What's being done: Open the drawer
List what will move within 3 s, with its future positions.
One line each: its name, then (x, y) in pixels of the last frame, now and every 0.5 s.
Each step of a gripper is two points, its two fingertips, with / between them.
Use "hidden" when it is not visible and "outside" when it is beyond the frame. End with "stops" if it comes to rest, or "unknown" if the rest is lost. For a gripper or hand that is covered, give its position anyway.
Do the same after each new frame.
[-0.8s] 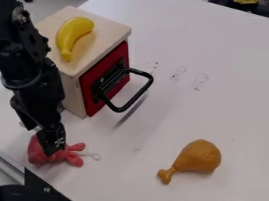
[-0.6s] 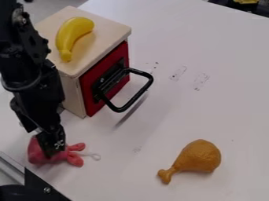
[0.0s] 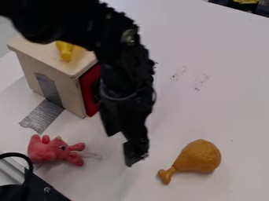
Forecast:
red-front wooden drawer: (87, 70) (87, 70) (87, 70) (87, 70) (99, 76) (119, 87) (125, 90)
black robot gripper: (109, 136)/(128, 166) (139, 103)/(159, 130) (138, 91)/(158, 114) (135, 95)/(151, 114) (149, 108)/(160, 118) (172, 124)/(180, 130) (177, 115)/(195, 128)

